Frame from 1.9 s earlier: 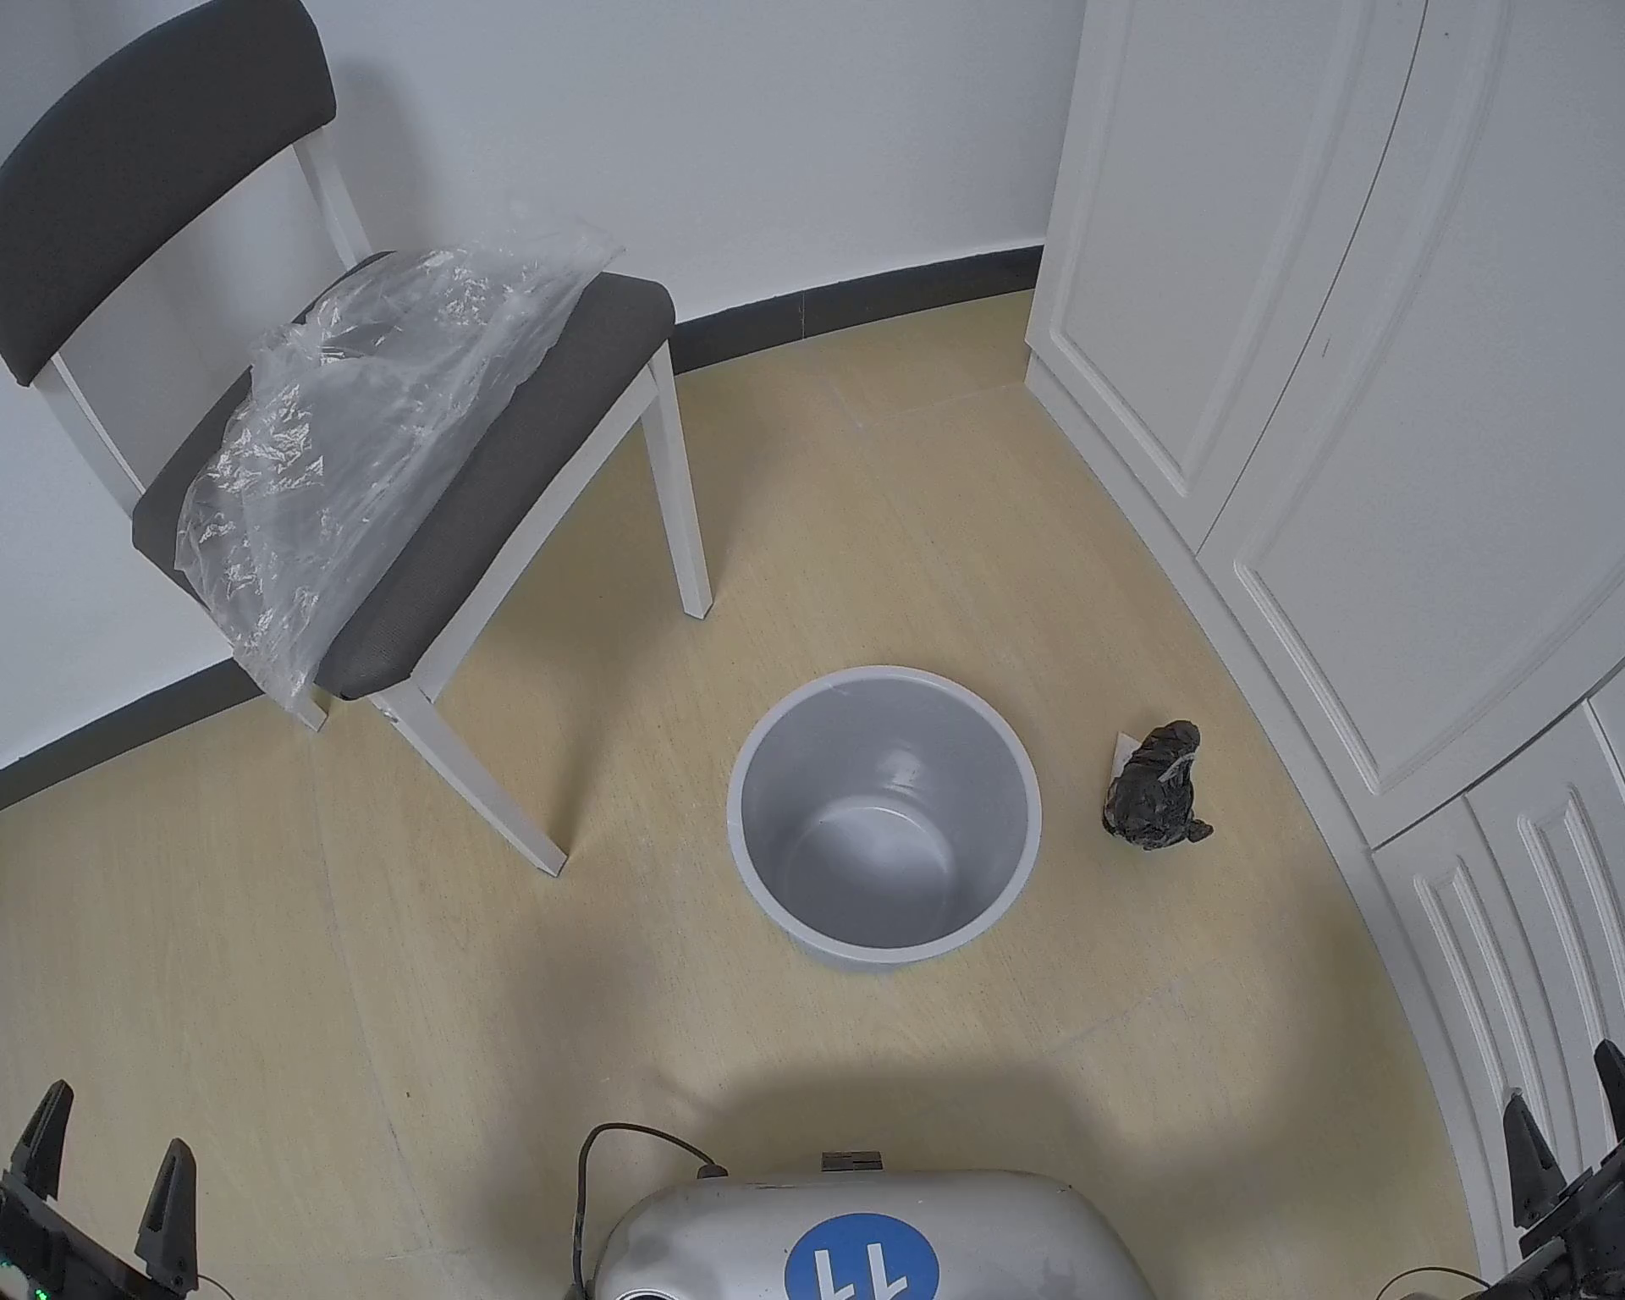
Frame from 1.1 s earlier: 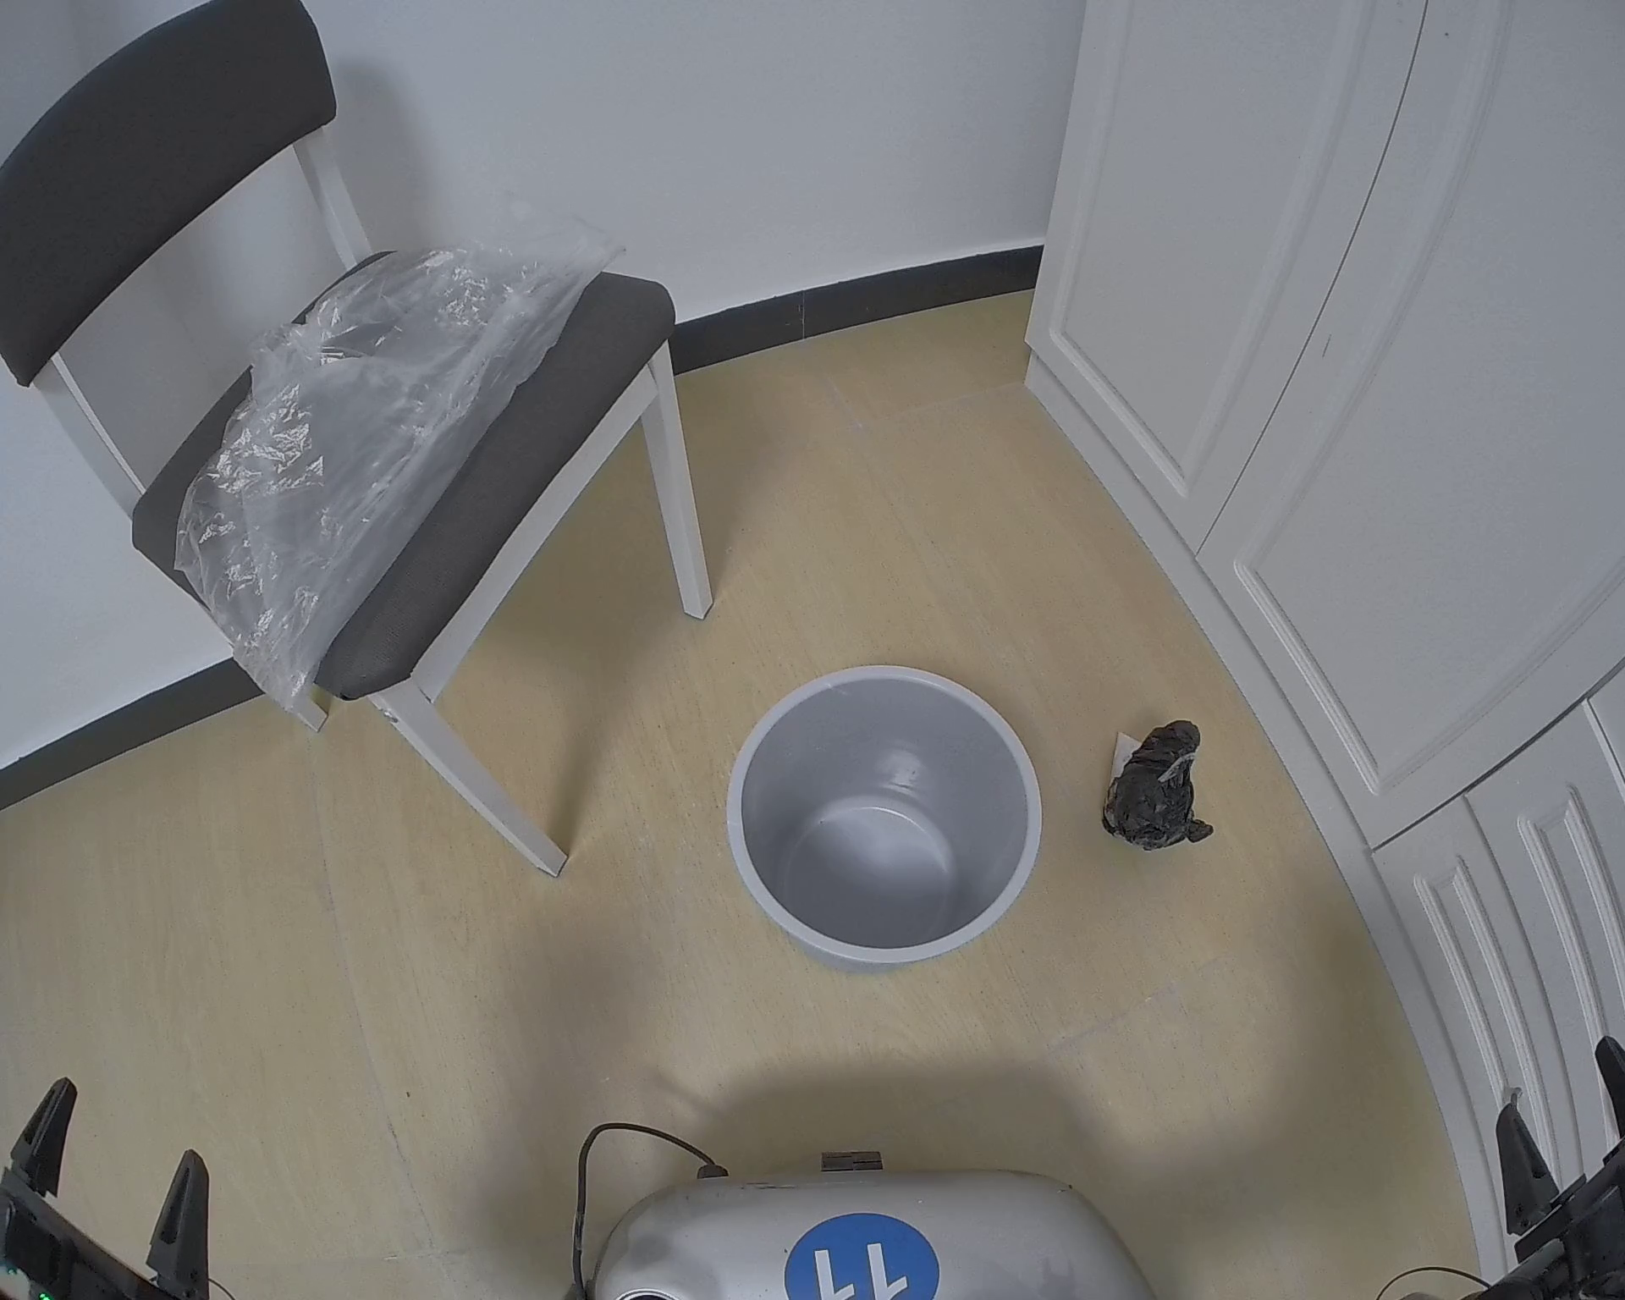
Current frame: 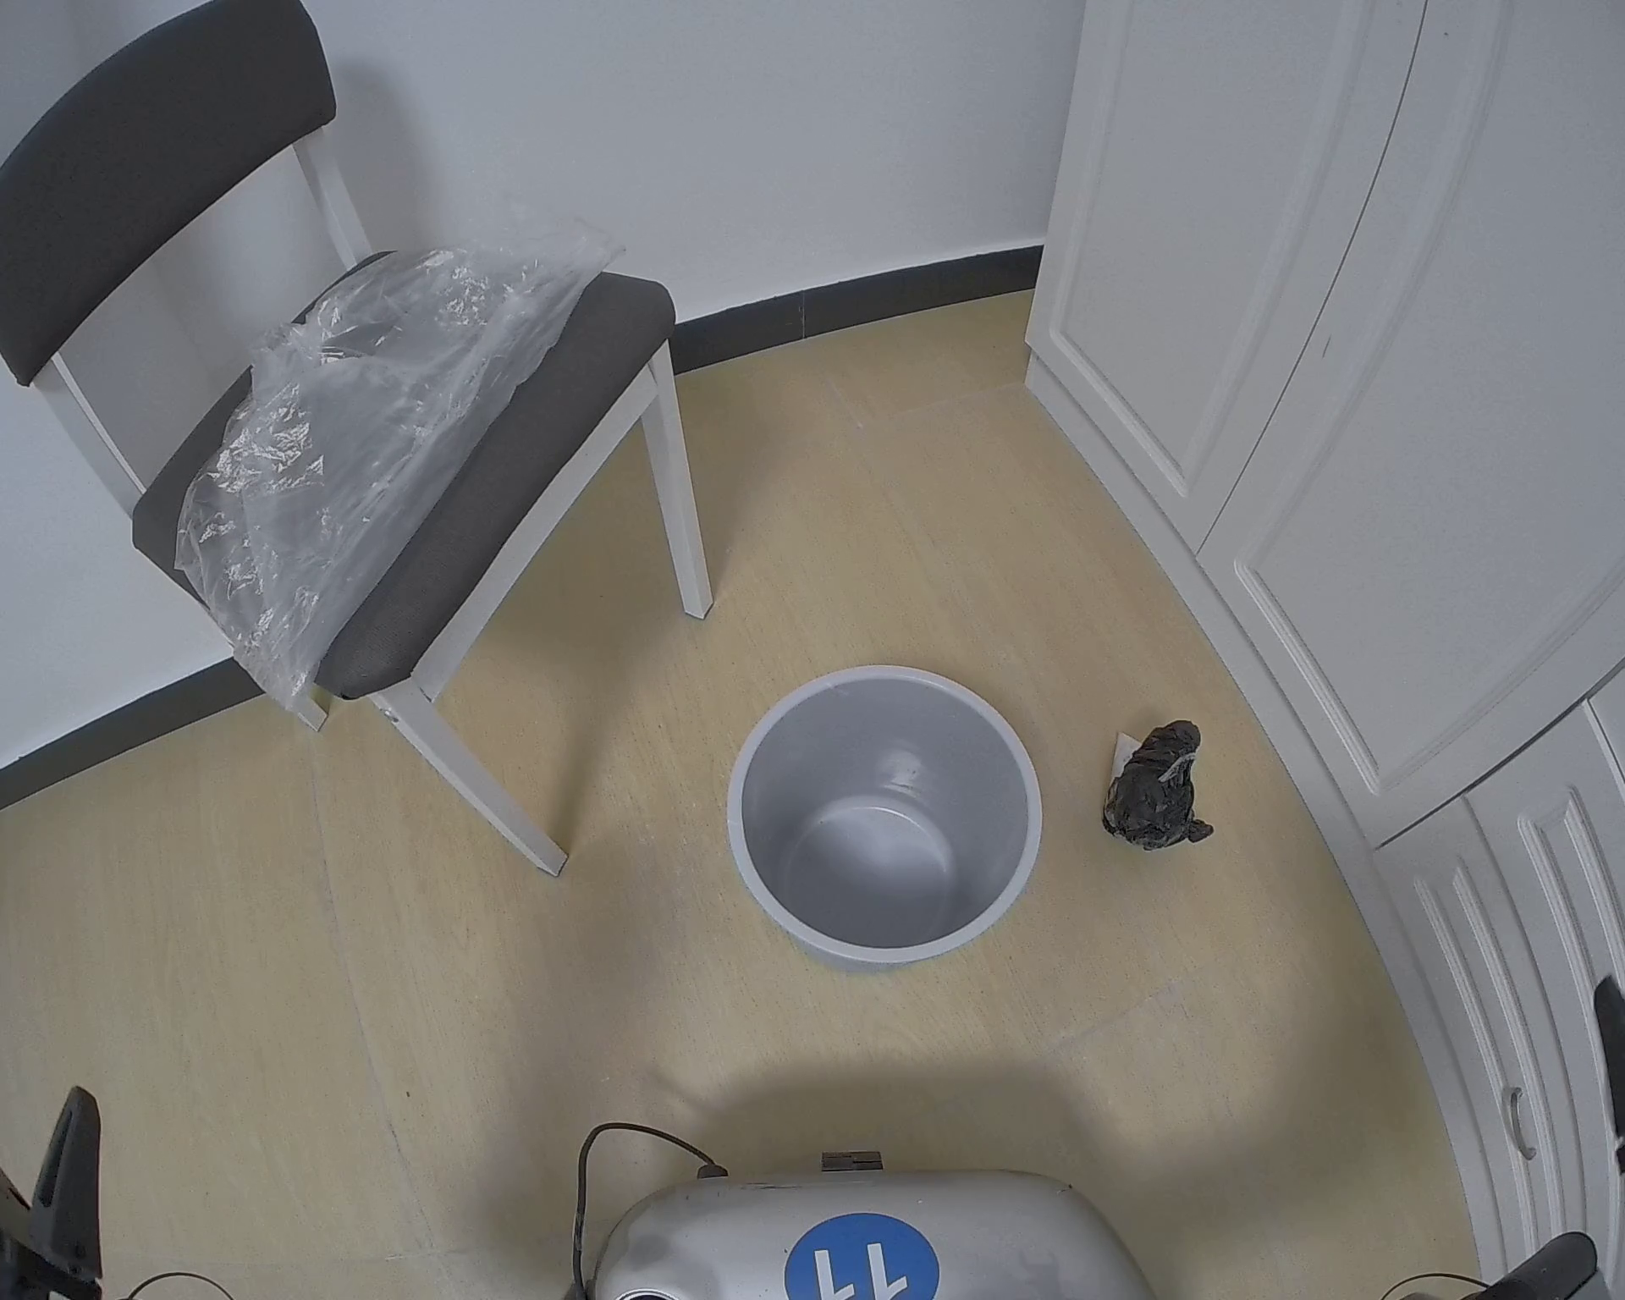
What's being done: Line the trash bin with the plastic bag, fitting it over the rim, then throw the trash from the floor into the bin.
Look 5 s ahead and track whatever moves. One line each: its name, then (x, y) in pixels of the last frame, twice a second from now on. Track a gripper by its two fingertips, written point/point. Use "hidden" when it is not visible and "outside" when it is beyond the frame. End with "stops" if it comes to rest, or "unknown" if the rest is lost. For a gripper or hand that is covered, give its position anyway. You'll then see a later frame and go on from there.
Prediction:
robot's left gripper: outside/(85, 1089) (4, 792)/(107, 849) (65, 636)/(187, 663) (127, 682)/(275, 742) (172, 711)/(325, 770) (158, 711)/(308, 756) (161, 689)/(306, 720) (126, 688)/(260, 706) (76, 634)/(203, 643) (104, 647)/(233, 672) (123, 662)/(247, 698)
robot's right gripper: (1606, 982)/outside outside (1608, 519)/outside (1544, 520)/outside (1546, 496)/outside (1587, 496)/outside (1579, 494)/outside (1561, 513)/outside (1549, 528)/outside (1545, 546)/outside (1519, 607)/outside

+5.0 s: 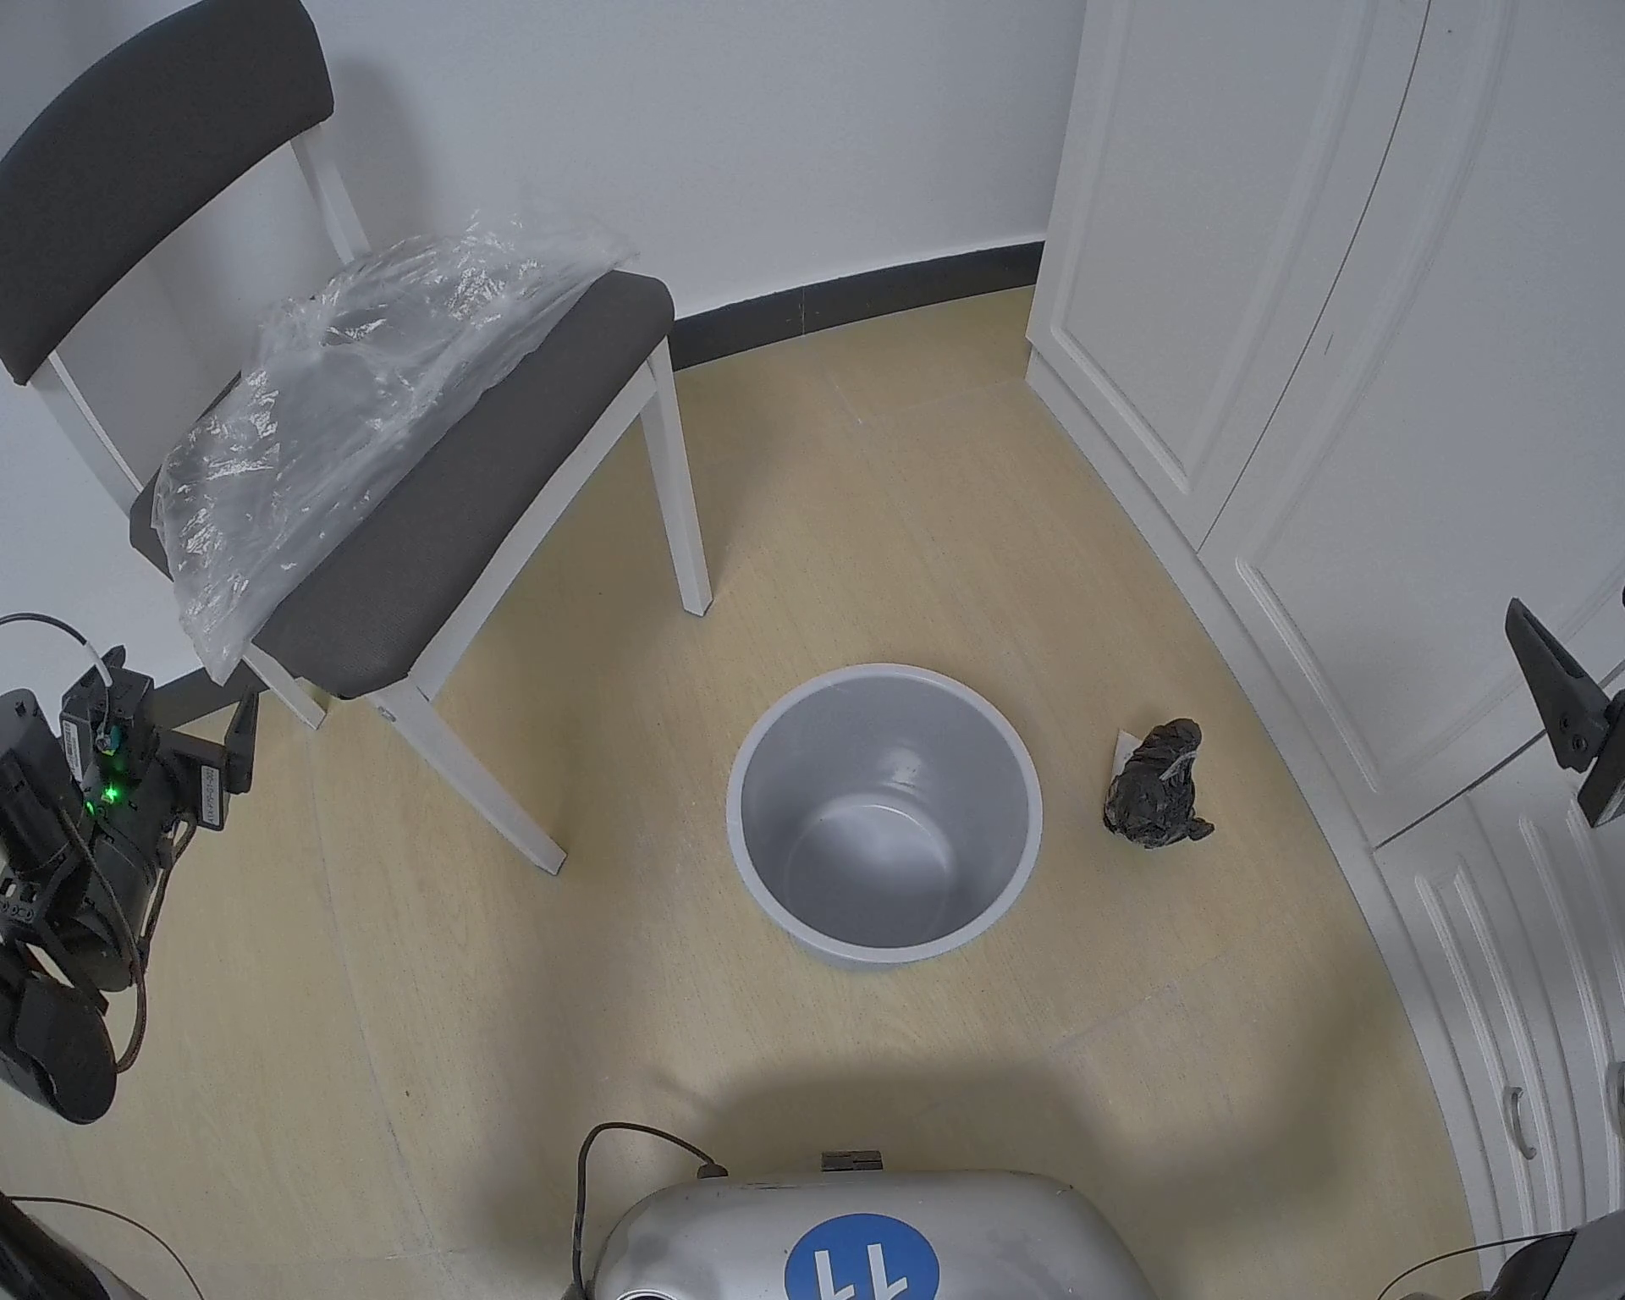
clear plastic bag: (358, 411) (358, 411) (358, 406) (358, 401) (358, 396) (357, 392) (355, 391) (353, 389) (392, 378) (436, 358) (454, 349)
robot's left gripper: (123, 662)/(247, 698) (118, 650)/(241, 680) (103, 602)/(227, 615) (78, 569)/(203, 572) (107, 576)/(228, 576) (92, 577)/(209, 571) (111, 576)/(190, 571) (151, 575)/(158, 574) (238, 540)/(246, 539) (355, 460)/(364, 459) (345, 415)/(354, 415)
robot's right gripper: (1519, 607)/outside (1517, 631)/outside (1517, 632)/outside (1519, 628)/outside (1518, 631)/outside (1518, 631)/outside (1516, 636)/outside (1514, 634)/outside (1498, 558)/(1612, 554) (1432, 444)/(1560, 465) (1314, 611)/(1464, 560)

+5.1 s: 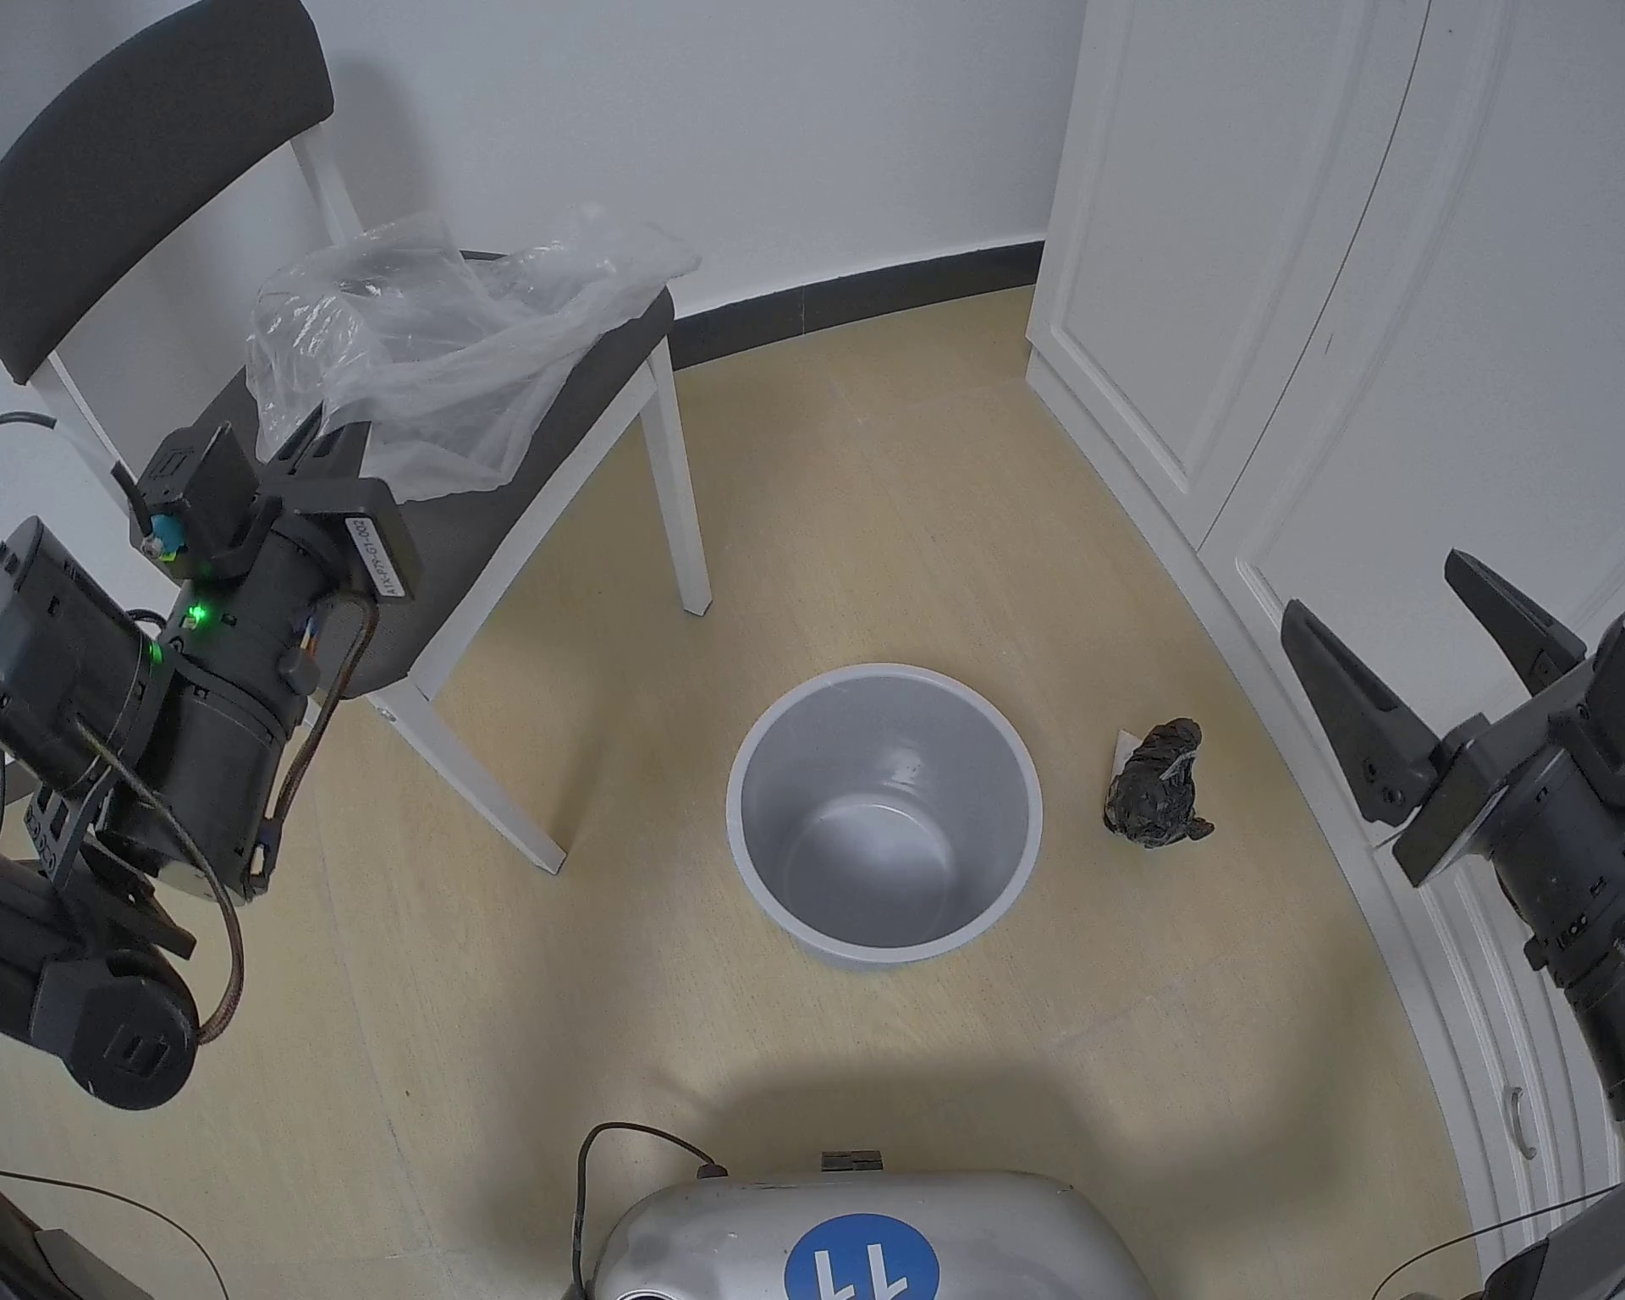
clear plastic bag: (457, 348) (542, 377) (618, 425) (659, 547) (658, 602) (660, 603) (667, 594) (674, 586) (686, 570) (698, 553) (697, 545)
robot's left gripper: (358, 402)/(368, 401) (447, 325)/(458, 322) (489, 287)/(502, 283) (486, 254)/(499, 249) (485, 252)/(499, 248) (495, 256)/(510, 251) (508, 259)/(522, 254) (511, 261)/(525, 257) (484, 246)/(498, 241) (469, 233)/(483, 228) (470, 237)/(484, 232)
robot's right gripper: (1299, 612)/(1452, 562) (1177, 651)/(1350, 603) (1073, 772)/(1257, 699) (1042, 830)/(1217, 756) (922, 936)/(1099, 863) (808, 912)/(982, 875) (771, 875)/(938, 862) (843, 809)/(1011, 799) (929, 794)/(1087, 779) (943, 803)/(1092, 791) (940, 773)/(1090, 767)

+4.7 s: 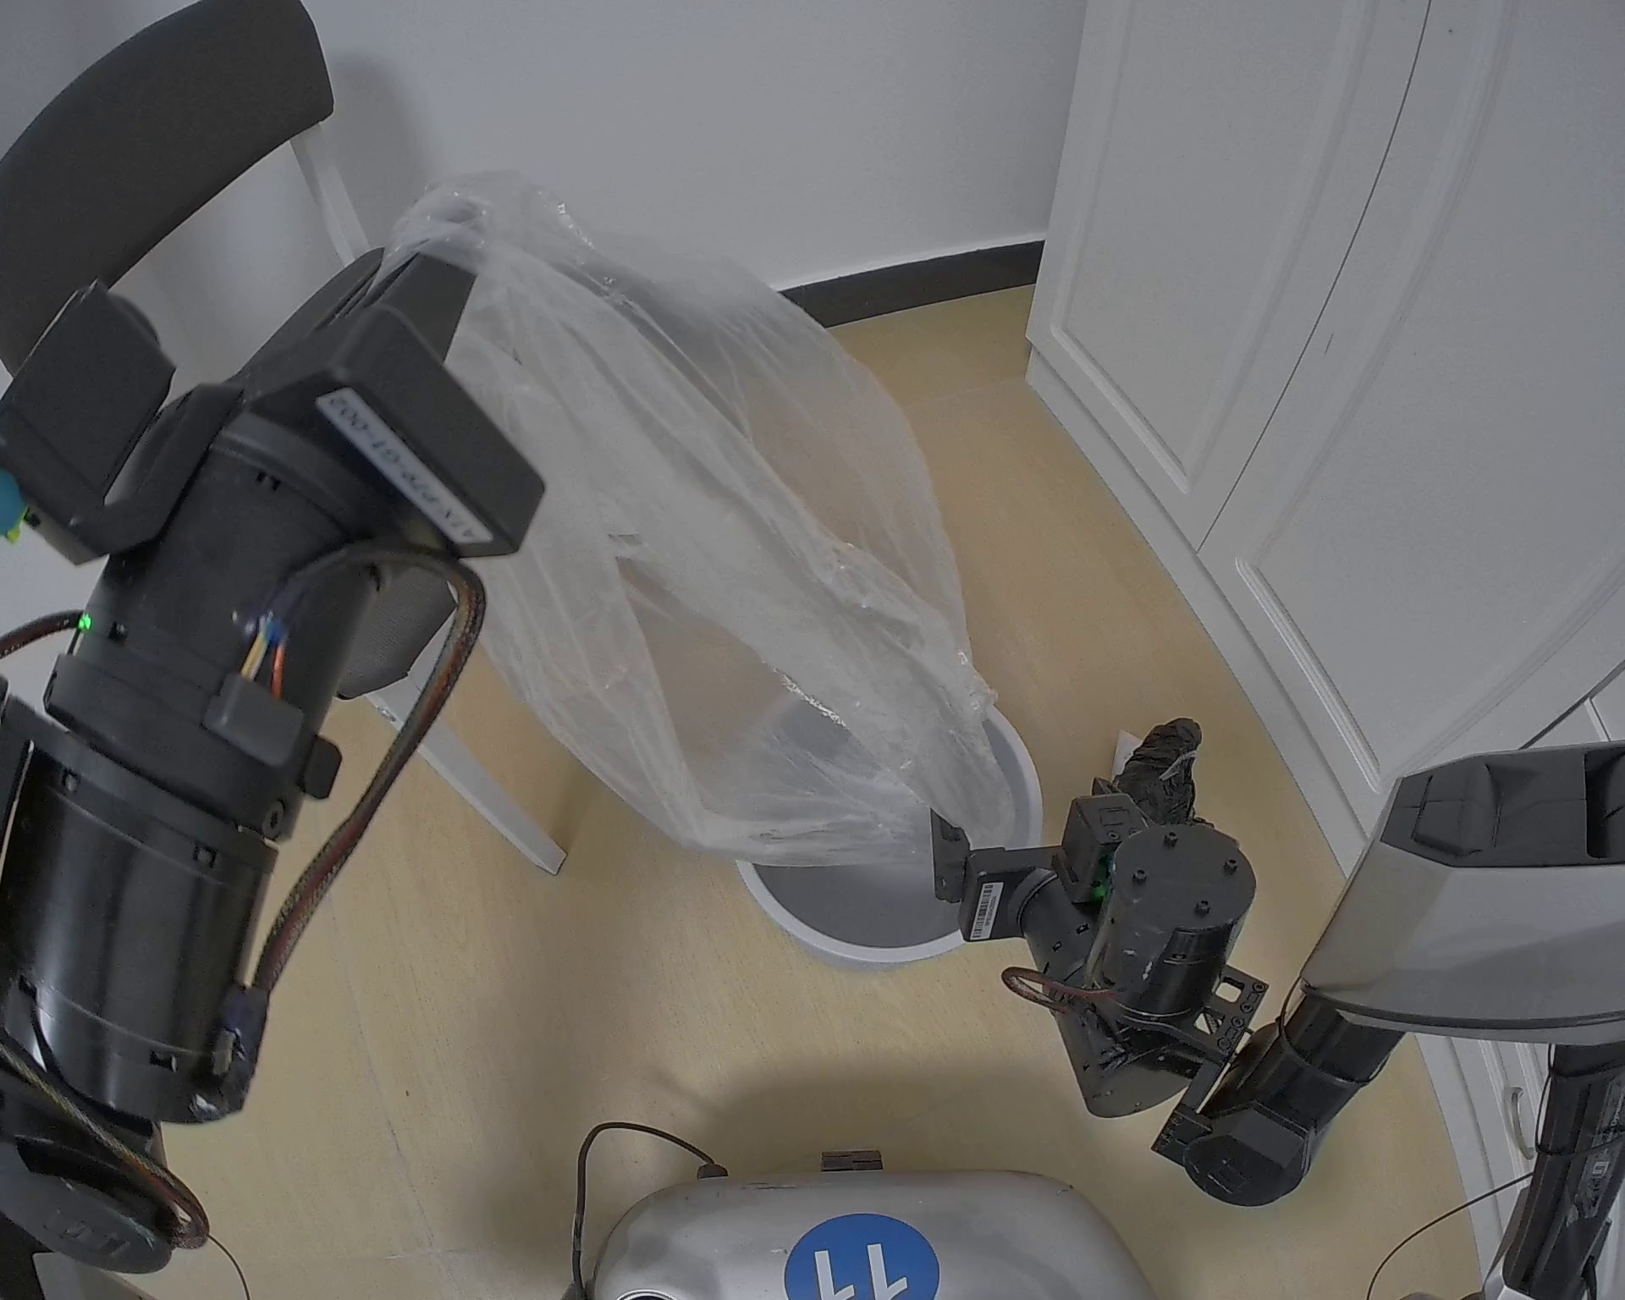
clear plastic bag: (703, 546) (692, 544) (678, 548) (677, 557) (701, 574) (764, 659) (807, 706) (810, 692) (809, 661) (811, 629) (806, 640)
robot's left gripper: (470, 236)/(483, 230) (469, 237)/(482, 231) (466, 235)/(480, 229) (465, 234)/(479, 229) (480, 262)/(494, 258) (532, 446)/(546, 446) (460, 567)/(472, 569) (403, 560)/(415, 563) (324, 561)/(335, 565) (297, 560)/(308, 562) (271, 559)/(282, 561)
robot's right gripper: (944, 798)/(1094, 786) (933, 768)/(1084, 764) (922, 779)/(1074, 772) (908, 807)/(1037, 800) (953, 798)/(961, 797) (1039, 761)/(1047, 759) (1125, 710)/(1134, 707) (1188, 669)/(1197, 667) (1241, 659)/(1250, 656) (1302, 654)/(1310, 652) (1323, 685)/(1331, 682)

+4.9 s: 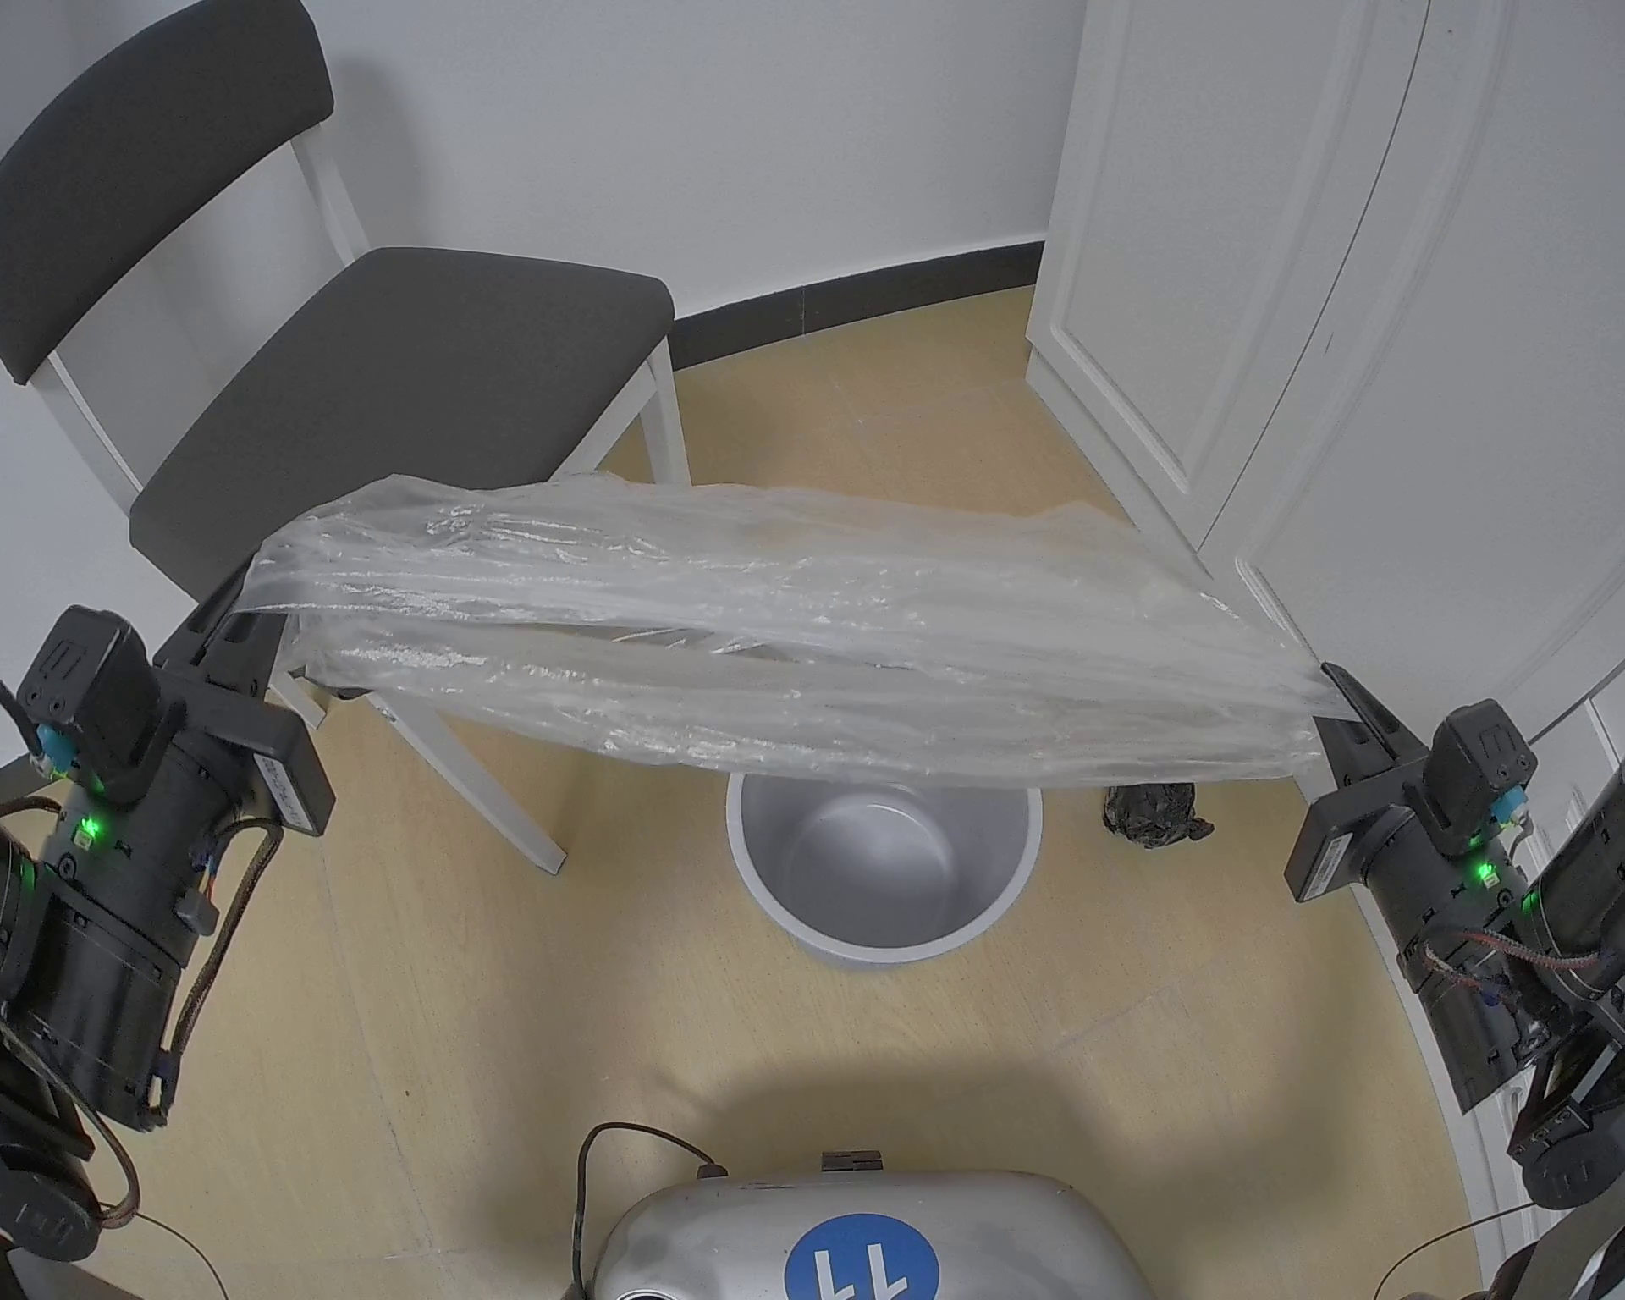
clear plastic bag: (807, 635) (802, 663) (797, 691) (792, 719) (830, 749) (868, 780) (914, 768) (965, 729) (958, 766) (952, 808) (955, 822)
robot's left gripper: (277, 559)/(287, 562) (269, 562)/(279, 564) (263, 562)/(274, 564) (298, 587)/(308, 589) (415, 658)/(427, 662) (506, 640)/(519, 644) (612, 603)/(625, 606) (696, 582)/(708, 585) (703, 651)/(714, 653) (726, 693)/(736, 695) (763, 711)/(772, 712)
robot's right gripper: (1321, 677)/(1329, 675) (1327, 701)/(1335, 699) (1338, 721)/(1345, 718) (1325, 742)/(1332, 738) (1295, 767)/(1303, 763) (1264, 769)/(1272, 765) (1275, 710)/(1284, 707) (1267, 662)/(1275, 660) (1223, 705)/(1230, 703) (1184, 750)/(1191, 748) (1145, 757)/(1152, 755)

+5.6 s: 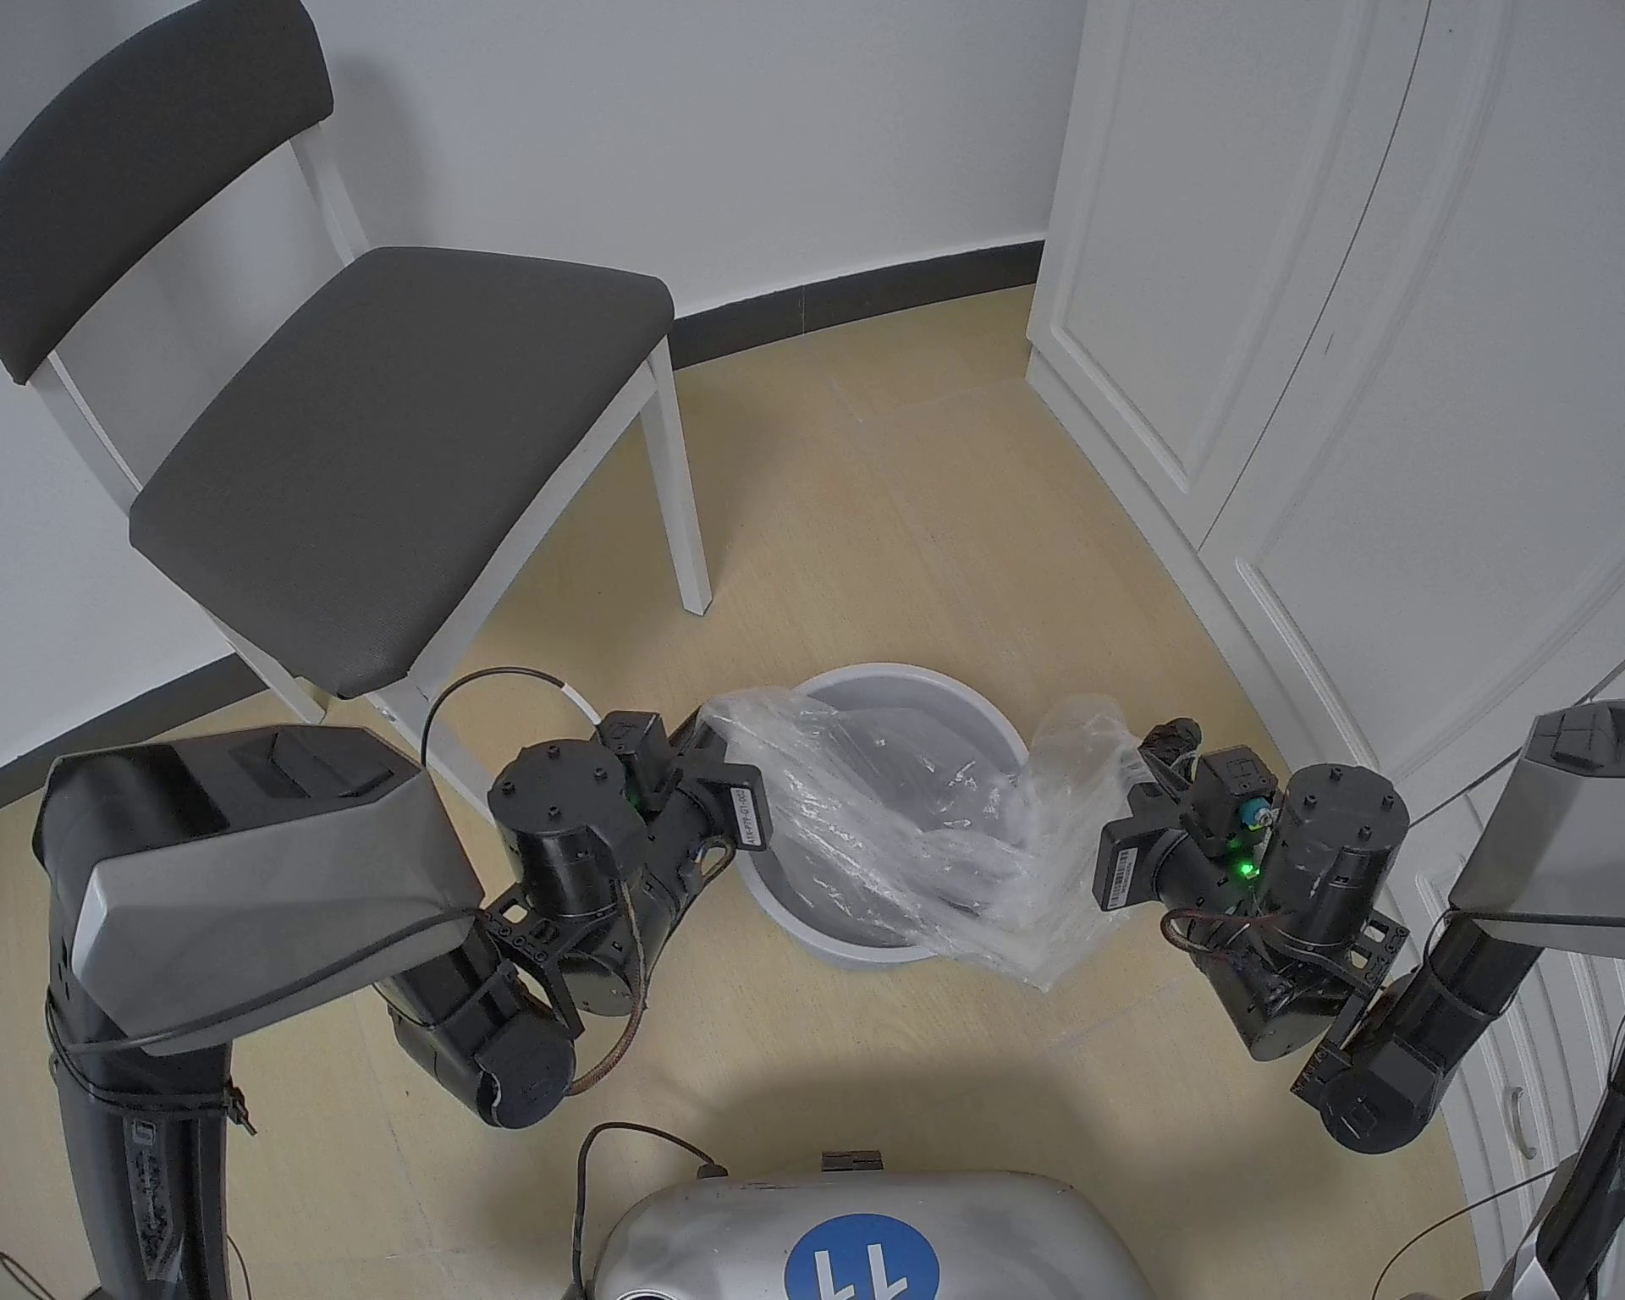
clear plastic bag: (929, 830) (927, 842) (925, 854) (922, 884) (918, 909) (906, 891) (899, 870) (896, 871) (883, 883) (878, 895) (881, 905)
robot's left gripper: (714, 718)/(722, 718) (611, 762)/(618, 764) (582, 779)/(590, 782) (578, 830)/(585, 834) (600, 862)/(607, 866) (623, 824)/(630, 829) (611, 785)/(619, 789) (601, 789)/(609, 793) (590, 809)/(596, 812) (561, 813)/(567, 816) (593, 851)/(600, 855)
robot's right gripper: (1128, 759)/(1135, 758) (1205, 774)/(1212, 772) (1271, 848)/(1277, 845) (1280, 908)/(1286, 903) (1256, 938)/(1262, 934) (1184, 895)/(1190, 891) (1186, 876)/(1193, 872) (1184, 895)/(1190, 891) (1175, 924)/(1181, 921) (1192, 980)/(1198, 976) (1189, 988)/(1194, 984)

